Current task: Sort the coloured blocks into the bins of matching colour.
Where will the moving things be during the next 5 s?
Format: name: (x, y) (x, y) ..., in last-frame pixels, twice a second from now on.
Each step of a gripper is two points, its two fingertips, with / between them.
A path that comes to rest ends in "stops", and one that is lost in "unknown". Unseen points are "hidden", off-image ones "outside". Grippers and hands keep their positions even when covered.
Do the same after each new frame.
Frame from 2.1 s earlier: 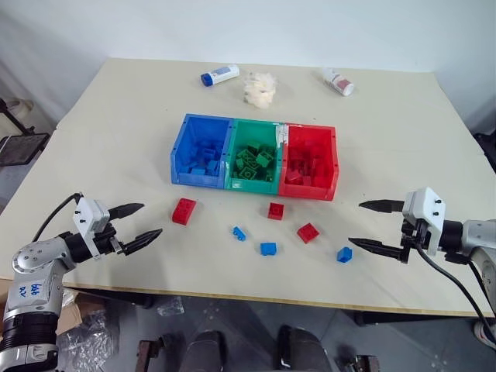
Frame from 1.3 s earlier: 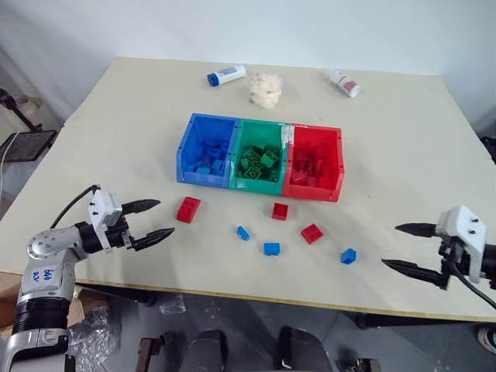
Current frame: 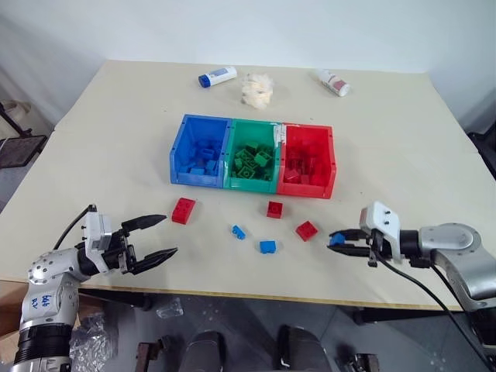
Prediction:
blue square block: (337, 240) (260, 172) (187, 149) (185, 155) (194, 155) (196, 155) (198, 155) (194, 155) stops
red square block: (307, 231) (308, 230) (295, 228) (299, 228) (305, 229) (306, 229) (308, 229) (308, 214) (295, 157) (290, 157) (289, 158)
red square block: (274, 209) (275, 208) (264, 208) (267, 208) (273, 208) (275, 208) (276, 208) (273, 207) stops
long red block: (183, 211) (183, 209) (171, 212) (174, 212) (181, 210) (183, 209) (184, 208) (181, 209) stops
left gripper: (167, 216)/(177, 249) (176, 202)/(188, 233) (182, 198)/(193, 230) (183, 197)/(194, 229) (182, 198)/(192, 230) (180, 202)/(190, 235) (185, 207)/(195, 240) (183, 208)/(194, 241) (191, 204)/(201, 236) (191, 205)/(199, 238) (191, 207)/(197, 240)
right gripper: (329, 235)/(326, 246) (253, 167)/(250, 179) (199, 132)/(186, 150) (242, 156)/(226, 187) (327, 206)/(315, 238) (350, 220)/(338, 247) (301, 217)/(294, 236) (302, 204)/(295, 220) (311, 142)/(290, 165) (330, 195)/(315, 225) (347, 212)/(331, 241)

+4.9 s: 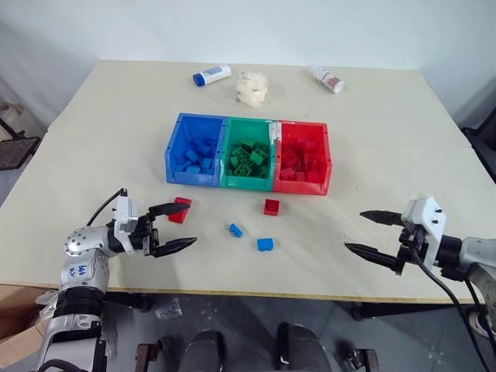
red square block: (271, 207) (271, 207) (271, 207) (270, 208) (297, 150) (295, 164) (295, 164) (296, 164) (295, 163) (293, 163) (290, 162)
blue square block: (265, 245) (265, 245) (265, 245) (265, 245) (265, 245) (265, 245) (265, 245) (266, 245) (255, 228) (237, 201) (218, 174)
left gripper: (191, 205)/(198, 239) (192, 212)/(197, 247) (184, 210)/(190, 246) (181, 210)/(188, 246) (188, 205)/(195, 239) (188, 207)/(194, 242) (187, 208)/(193, 243) (185, 210)/(192, 245) stops
right gripper: (360, 214)/(344, 244) (296, 205)/(281, 229) (274, 201)/(263, 218) (268, 202)/(260, 214) (302, 132)/(288, 146) (306, 165)/(290, 194) (300, 193)/(288, 224) (282, 217)/(275, 249) (260, 211)/(255, 238) (240, 189)/(235, 209) (220, 167)/(215, 181)

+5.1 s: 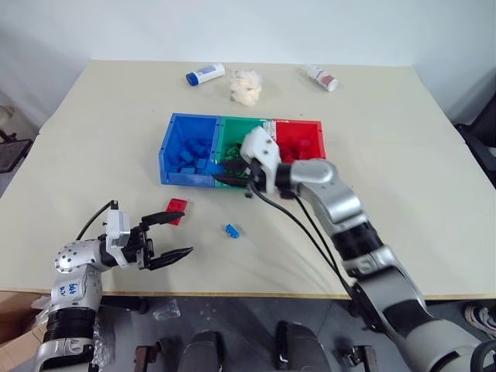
blue square block: (186, 156) (184, 156) (184, 156) (189, 155) (193, 154) stops
red square block: (284, 154) hidden (281, 153) (287, 154) (291, 154) stops
red square block: (290, 162) hidden (288, 163) (293, 164) (297, 164) stops
blue square block: (215, 168) (199, 155) (198, 155) (204, 155) (208, 154) stops
narrow blue block: (232, 231) (231, 231) (231, 231) (235, 231) (237, 230) (238, 230) (237, 230) (226, 193) (208, 146) stops
long red block: (175, 212) (174, 212) (174, 212) (177, 210) (181, 209) stops
left gripper: (185, 213)/(194, 248) (179, 216)/(189, 250) (172, 218)/(184, 250) (157, 229)/(173, 262) (189, 220)/(205, 255) (239, 214)/(249, 245) (247, 220)/(251, 239) (234, 185)/(241, 199) (203, 146)/(217, 166) (187, 169)/(206, 197) (171, 195)/(189, 222)
right gripper: (216, 163)/(211, 175) (236, 169)/(233, 192) (277, 194)/(276, 228) (320, 206)/(319, 239) (314, 201)/(310, 235) (310, 199)/(301, 233) (315, 200)/(303, 233) (320, 196)/(306, 228) (323, 184)/(307, 216) (320, 177)/(305, 209) (313, 178)/(301, 211)

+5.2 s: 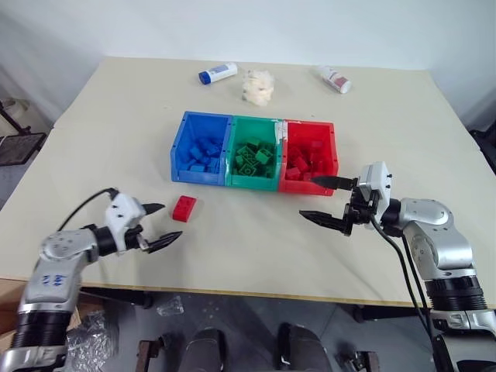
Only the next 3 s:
long red block: (184, 208) (184, 207) (197, 208) (267, 149) (285, 157) (302, 164) (308, 167)
left gripper: (165, 205)/(183, 232) (184, 194)/(198, 215) (191, 203)/(200, 216) (266, 144)/(274, 159) (239, 150)/(248, 171) (212, 156)/(223, 184) (181, 172)/(195, 201)
right gripper: (311, 179)/(299, 212) (315, 181)/(301, 212) (317, 181)/(304, 212) (339, 186)/(321, 215) (340, 185)/(322, 214) (340, 183)/(324, 214) (339, 179)/(324, 210)

